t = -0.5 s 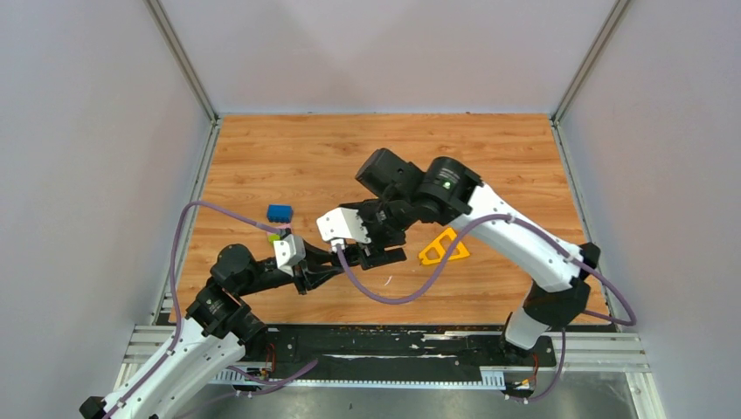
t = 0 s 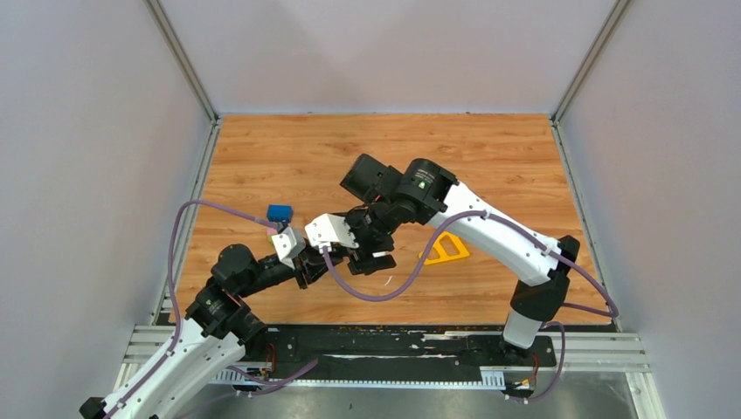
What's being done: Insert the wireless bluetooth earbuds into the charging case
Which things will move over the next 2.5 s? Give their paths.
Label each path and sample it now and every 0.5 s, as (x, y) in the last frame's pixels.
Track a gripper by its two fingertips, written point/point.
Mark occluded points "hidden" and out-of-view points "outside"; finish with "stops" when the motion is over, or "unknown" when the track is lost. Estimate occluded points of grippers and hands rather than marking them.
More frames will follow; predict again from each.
black oval charging case: hidden (353, 247) (366, 269) (377, 267) (376, 265) (386, 274)
robot's left gripper: (339, 249)/(342, 257) (348, 250)/(352, 256) (362, 276)/(367, 278) (375, 272)/(380, 273) (351, 265)/(363, 268) (319, 230)/(338, 238)
robot's right gripper: (366, 272)/(353, 244) (441, 206)/(450, 178) (438, 243)/(457, 222) (438, 241)/(459, 216) stops

